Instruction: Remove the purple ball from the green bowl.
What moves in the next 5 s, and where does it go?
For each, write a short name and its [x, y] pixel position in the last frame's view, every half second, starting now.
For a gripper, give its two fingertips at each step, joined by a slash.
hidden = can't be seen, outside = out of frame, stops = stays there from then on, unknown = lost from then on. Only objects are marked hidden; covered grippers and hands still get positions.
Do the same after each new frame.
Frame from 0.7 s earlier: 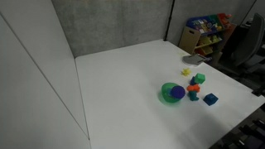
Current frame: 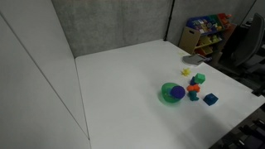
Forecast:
gripper: outside/[261, 56] outside/[261, 56] [258, 54]/[246, 59] [235, 57]/[224, 62] [213, 66]/[203, 70] [196, 74]/[187, 78] [186, 83]/[177, 87] [182, 87]/[174, 91] [181, 87]/[173, 91] [184, 88]/[175, 92] [185, 88]/[176, 93]

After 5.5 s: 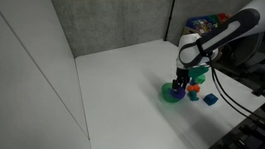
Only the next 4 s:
purple ball: [178, 93] [179, 88] [182, 74] [182, 77] [183, 75] [182, 77] [181, 78] stops
gripper: [184, 90]/[177, 94] [184, 86]/[178, 89] [190, 69]/[181, 72] [193, 66]/[182, 69] [198, 66]/[187, 69] [211, 64]/[199, 68] [225, 56]/[211, 60] [240, 41]/[226, 45] [256, 29]/[241, 32]

